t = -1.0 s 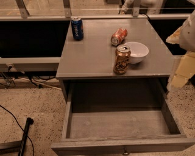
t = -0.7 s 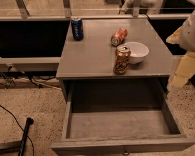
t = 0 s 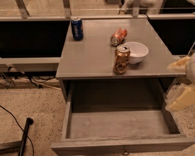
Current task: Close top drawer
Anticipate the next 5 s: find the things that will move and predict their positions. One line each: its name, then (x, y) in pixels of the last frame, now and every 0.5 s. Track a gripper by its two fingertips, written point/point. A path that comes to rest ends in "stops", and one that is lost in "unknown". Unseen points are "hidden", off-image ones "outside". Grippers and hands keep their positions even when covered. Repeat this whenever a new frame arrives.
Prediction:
gray wooden drawer: (120, 116) (120, 116) (120, 116) (120, 116) (120, 116) (120, 116) (120, 116) (120, 116) (120, 116) (120, 116) (120, 112)
robot gripper with yellow fingers: (168, 68)/(166, 108) (166, 99)/(165, 121) (164, 130)/(165, 133) (158, 140)/(159, 143) (156, 141)/(156, 144) (154, 145)/(153, 147) (153, 146)/(153, 148) (153, 148)/(153, 151) (150, 151)/(150, 153) (149, 147)/(148, 150) (147, 141)/(146, 143)

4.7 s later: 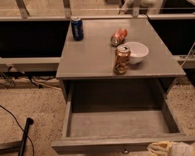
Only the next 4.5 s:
gray wooden drawer: (120, 115) (119, 111) (119, 106) (118, 102) (118, 100) (117, 98) (117, 93) (116, 89) (115, 86) (115, 86)
robot gripper with yellow fingers: (148, 146)/(148, 148) (146, 138)/(146, 140) (144, 130)/(144, 132) (142, 124)/(141, 126) (140, 120)/(140, 122) (138, 117)/(138, 119) (135, 111)/(135, 113) (132, 104)/(132, 106) (130, 102)/(130, 104) (129, 101)/(129, 103)

